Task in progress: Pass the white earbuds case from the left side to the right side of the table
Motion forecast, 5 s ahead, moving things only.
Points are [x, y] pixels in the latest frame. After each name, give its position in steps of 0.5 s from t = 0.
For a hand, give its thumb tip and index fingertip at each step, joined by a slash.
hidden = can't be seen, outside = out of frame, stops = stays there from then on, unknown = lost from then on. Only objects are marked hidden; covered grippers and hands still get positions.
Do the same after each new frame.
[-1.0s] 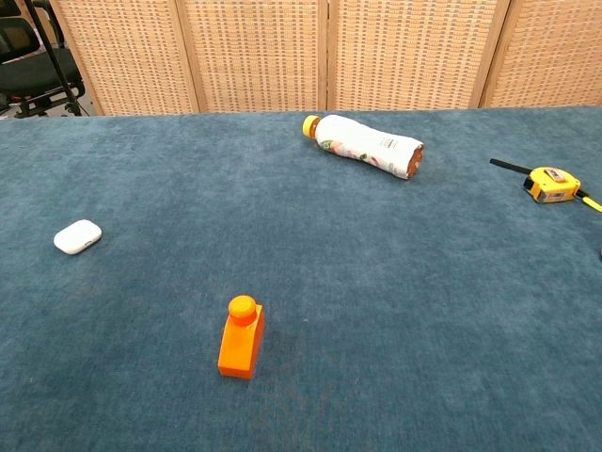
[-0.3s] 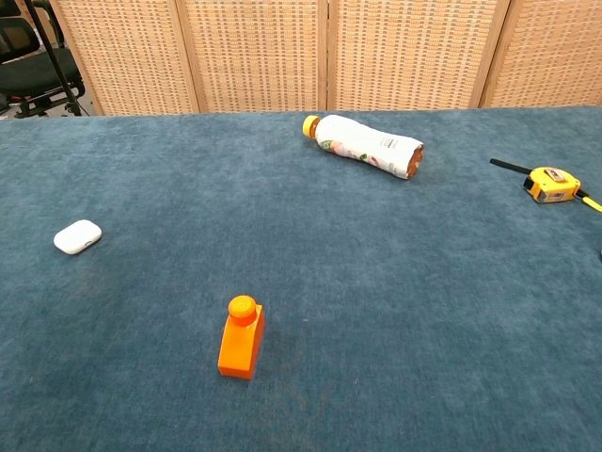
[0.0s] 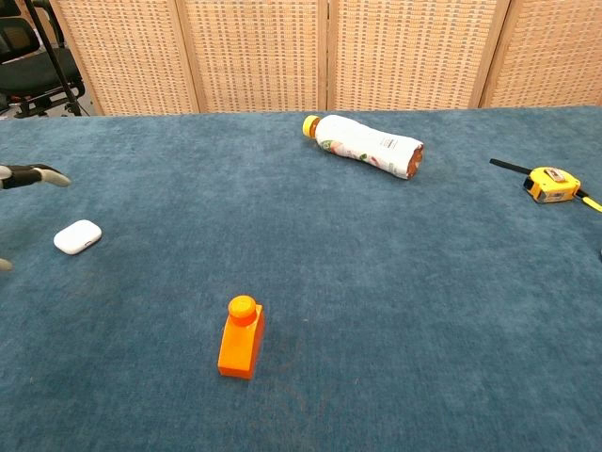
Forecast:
white earbuds case: [78, 236] [78, 236] [78, 236] [98, 218] [202, 213] [342, 231] [367, 255] stops
left robot hand: [10, 266]/[69, 184] [49, 251]/[88, 205] [66, 255]/[99, 220] [90, 238]/[119, 203] [196, 233]/[221, 197] [340, 251]/[357, 213] [317, 218]/[344, 120] outside outside outside outside
right robot hand: outside outside outside outside outside outside outside outside [505, 243]/[459, 171] [417, 268]/[390, 205] [367, 280]/[353, 226]

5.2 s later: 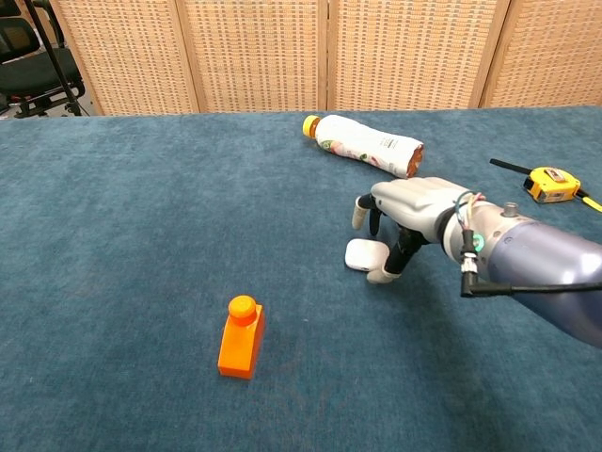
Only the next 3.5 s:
white earbuds case: [367, 255] [367, 254] [365, 229] [424, 207] [522, 238] [555, 252] [550, 256] [542, 258]
right robot hand: [369, 278]/[357, 227] [374, 275]/[368, 238] [375, 251]/[366, 213] [441, 228]/[419, 189] [542, 254]/[512, 221] [578, 264]/[538, 233] [577, 256]/[518, 218] [570, 244]/[499, 195]

